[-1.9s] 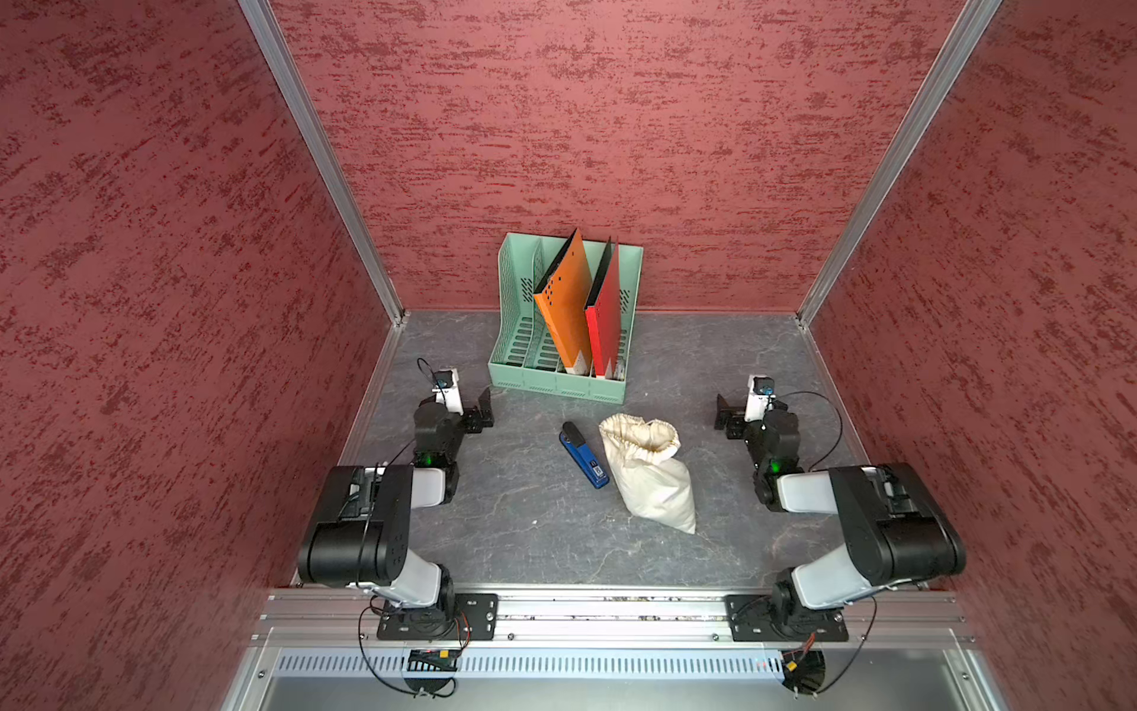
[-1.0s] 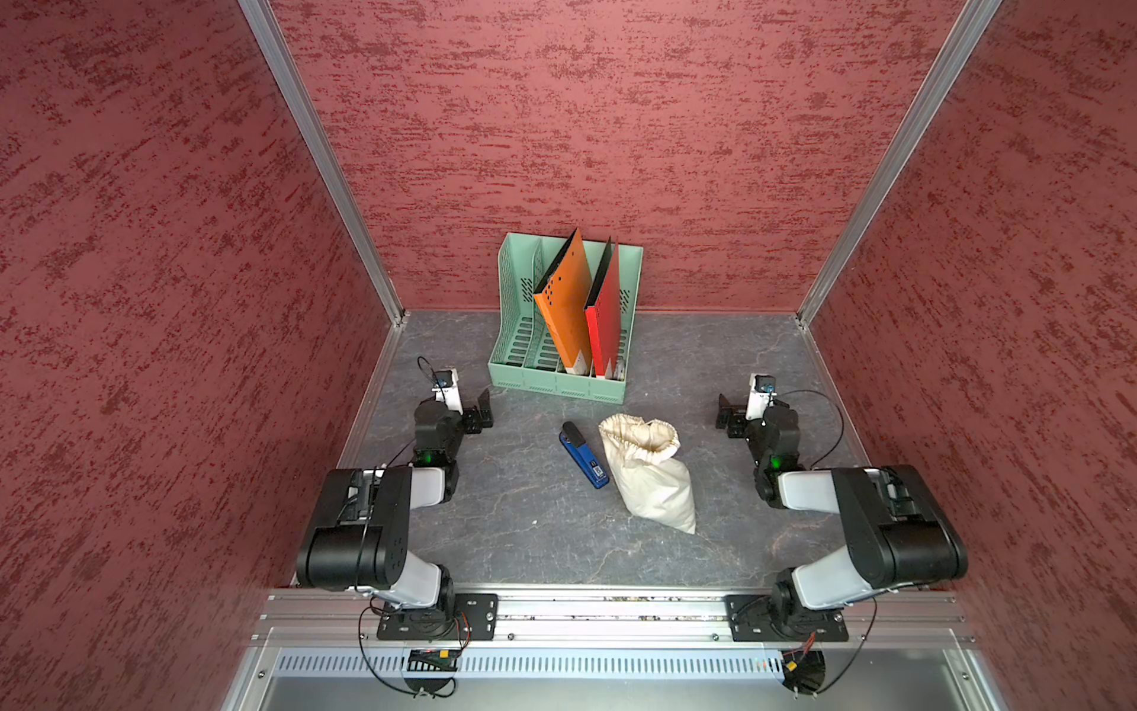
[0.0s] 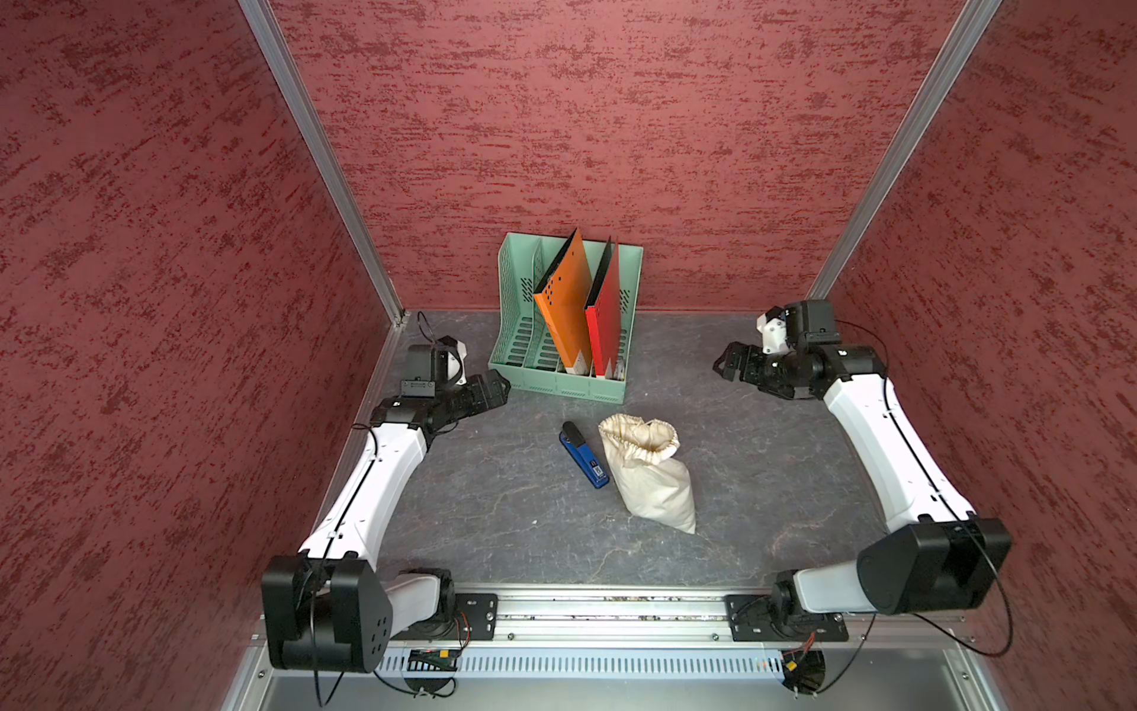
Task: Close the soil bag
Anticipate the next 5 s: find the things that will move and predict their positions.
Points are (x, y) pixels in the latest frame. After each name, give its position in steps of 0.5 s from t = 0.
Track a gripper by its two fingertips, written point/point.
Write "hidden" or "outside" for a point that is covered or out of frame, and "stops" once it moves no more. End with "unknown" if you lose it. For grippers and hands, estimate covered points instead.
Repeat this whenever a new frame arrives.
cream cloth drawstring bag: (650, 471) (650, 471) (650, 471) (650, 471) (650, 471) (649, 466) (658, 441) (661, 422) stops
robot's left gripper: (471, 399)/(509, 386) (499, 399)/(536, 388) (519, 393)/(553, 385) (524, 397)/(557, 391) (525, 400)/(558, 395) (526, 402)/(560, 397) (526, 401)/(560, 395) (529, 391)/(562, 374) (584, 362)/(616, 347) (638, 373)/(668, 372) (641, 380)/(671, 384)
robot's right gripper: (715, 366)/(755, 380) (716, 381)/(755, 403) (672, 395)/(710, 411) (654, 422)/(689, 429) (657, 438)/(683, 442) (665, 433)/(665, 433) (678, 398)/(680, 398) (676, 380)/(677, 381) (680, 390)/(681, 390) stops

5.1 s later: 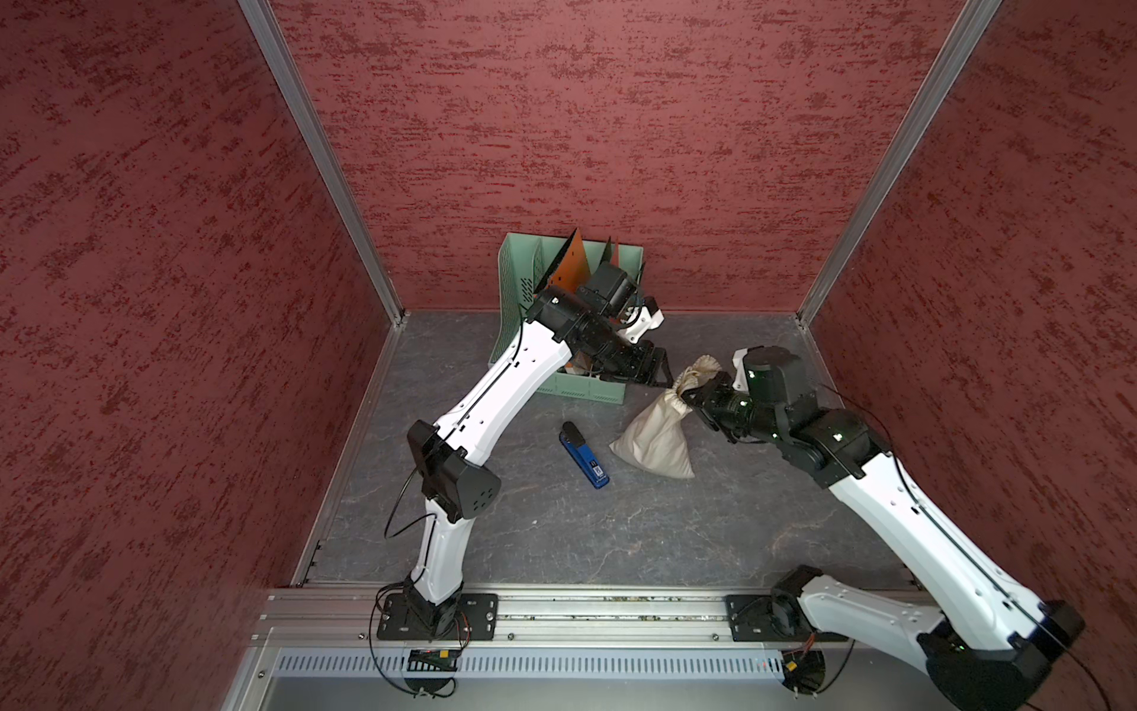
robot's left gripper: (641, 381)/(672, 385) (647, 382)/(678, 388) (651, 387)/(683, 396) (662, 388)/(675, 393) (663, 394)/(665, 395) (661, 394)/(663, 394) (661, 394)/(663, 395) (627, 375)/(628, 375) (625, 387)/(626, 387) stops
robot's right gripper: (682, 396)/(683, 397) (682, 398)/(683, 399) (682, 399)/(682, 400) (685, 402)/(685, 403) (692, 387)/(716, 409) (683, 384)/(713, 400) (683, 392)/(701, 399) (703, 380)/(704, 381) (680, 380)/(704, 388) (667, 364)/(695, 369) (668, 367)/(702, 371)

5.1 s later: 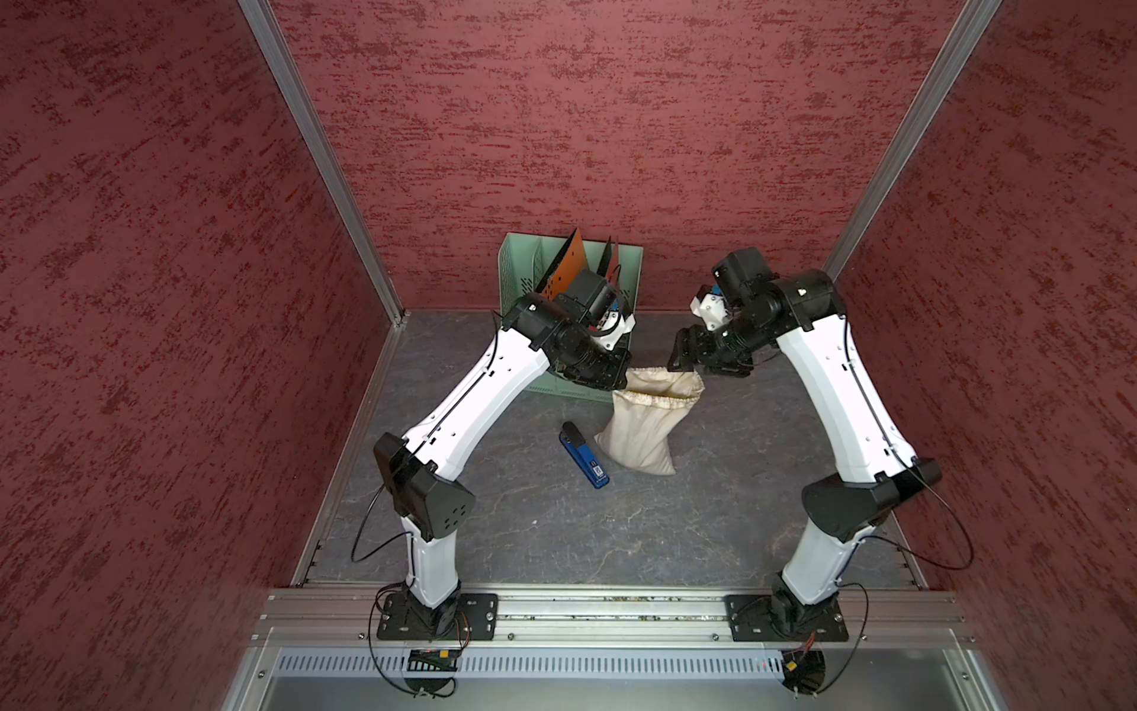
cream cloth drawstring bag: (647, 418) (643, 419) (640, 422) (639, 423) (636, 419) (633, 416) (628, 414) stops
robot's left gripper: (623, 385)/(625, 385) (619, 382)/(629, 384) (608, 375)/(653, 389) (603, 391)/(628, 401) (594, 379)/(595, 380) stops
robot's right gripper: (671, 368)/(706, 372) (683, 398)/(698, 400) (672, 400)/(674, 400) (674, 399)/(675, 399) (678, 396)/(680, 396) (677, 390)/(678, 390) (668, 384)/(670, 384) (658, 381)/(669, 384) (663, 382)/(674, 384) (651, 370)/(665, 368) (641, 387)/(652, 381)

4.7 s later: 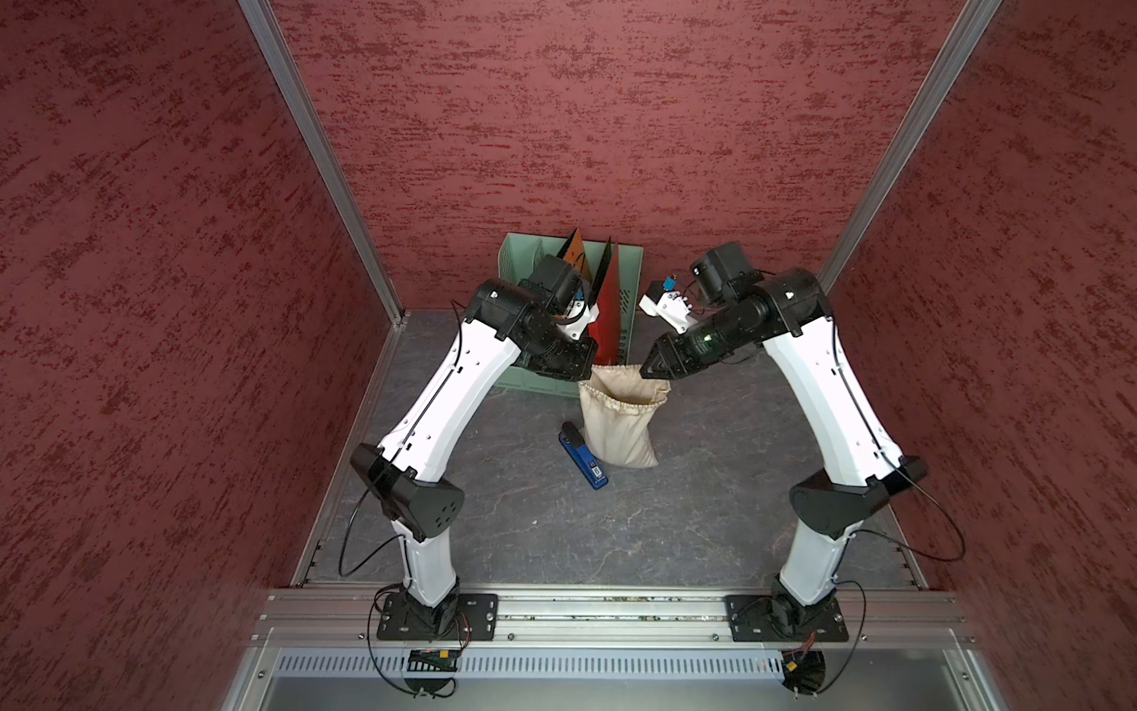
cream cloth drawstring bag: (620, 412) (620, 414) (620, 414) (622, 416) (622, 416) (625, 417) (638, 418) (648, 403) stops
robot's left gripper: (587, 375)/(589, 375) (589, 377)/(591, 378) (590, 377)/(591, 377) (595, 379)/(596, 379) (596, 379)/(597, 379) (595, 379)/(597, 379) (586, 376)/(607, 380) (567, 354)/(611, 365) (610, 339)/(645, 365) (637, 358)/(661, 380) (653, 350)/(676, 370)
robot's right gripper: (643, 374)/(654, 371) (645, 391)/(658, 385) (650, 388)/(666, 378) (653, 391)/(667, 381) (661, 393)/(661, 392) (668, 364)/(669, 364) (665, 332)/(666, 332) (672, 302)/(673, 302) (659, 325)/(659, 325) stops

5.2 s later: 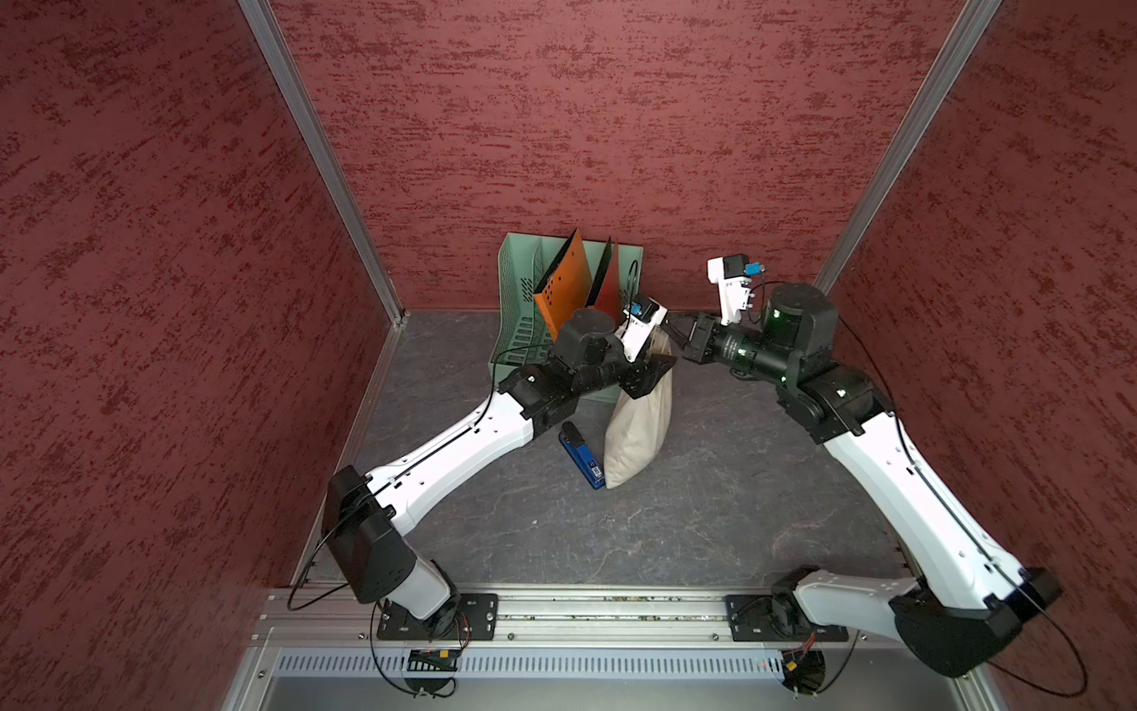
cream cloth drawstring bag: (640, 411) (645, 409) (643, 405) (645, 402) (649, 403) (650, 408) (655, 409) (656, 421) (656, 429) (653, 435) (650, 443)
robot's left gripper: (654, 343)/(675, 361) (666, 346)/(668, 348) (665, 344)/(667, 345) (663, 343)/(666, 346) (667, 339)/(670, 342) (672, 343)/(675, 346) (678, 339)/(681, 342) (680, 354)/(683, 356) (675, 371)/(679, 375) (673, 378)/(676, 381) (664, 399)/(667, 402)
robot's right gripper: (659, 318)/(660, 318) (660, 319)/(661, 319) (660, 315)/(660, 315) (663, 307)/(663, 307) (669, 296)/(670, 296) (677, 280)/(677, 281) (686, 265)/(687, 266) (689, 276)/(689, 277) (689, 283)/(690, 284) (719, 290)/(720, 291) (721, 312)/(723, 313)

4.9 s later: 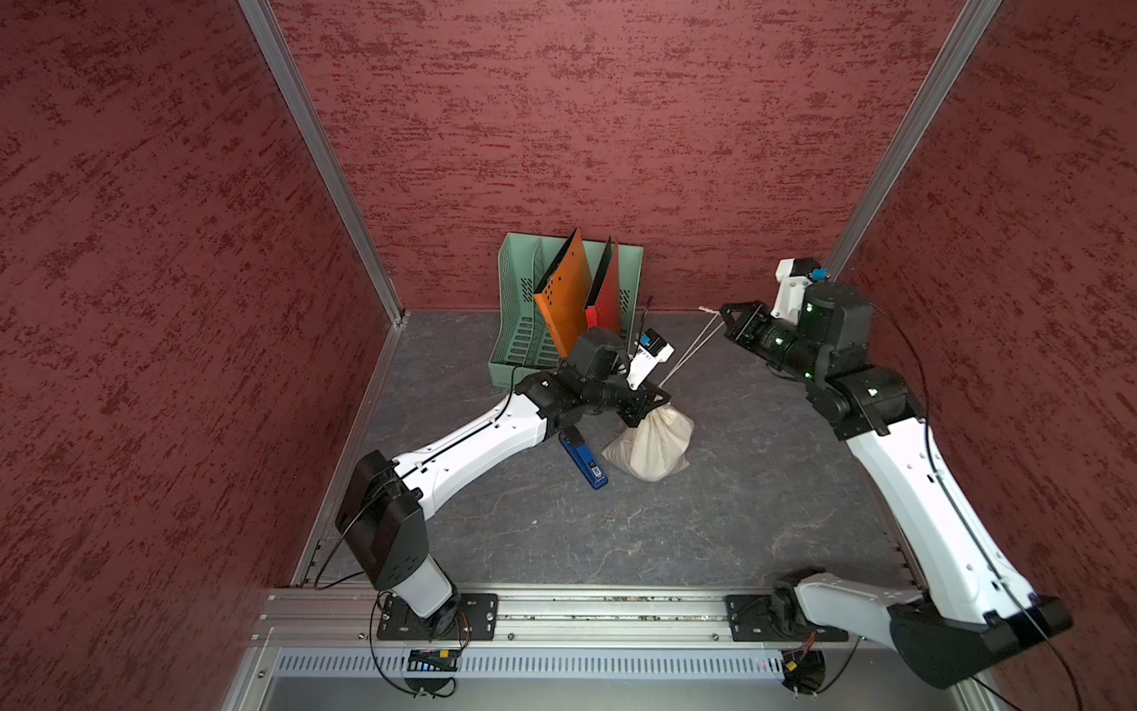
cream cloth drawstring bag: (650, 443) (650, 444) (642, 432) (646, 408) (642, 428) (646, 415) (652, 421) (657, 420) (662, 418) (672, 402) (688, 373)
robot's left gripper: (666, 396)/(668, 399) (660, 399)/(663, 402) (657, 372)/(660, 373) (669, 356)/(672, 356) (666, 361)/(669, 360) (671, 355)/(673, 354) (681, 352)/(684, 351) (686, 348)/(689, 347) (679, 347)/(696, 344) (661, 348)/(697, 343) (627, 344)/(663, 337)
robot's right gripper: (724, 307)/(724, 308) (719, 331)/(755, 346) (705, 364)/(741, 364) (688, 363)/(715, 356) (677, 372)/(699, 362) (670, 381)/(687, 368) (664, 387)/(676, 374) (664, 391)/(665, 390) (673, 388)/(673, 387) (683, 370)/(683, 369) (698, 342)/(699, 341)

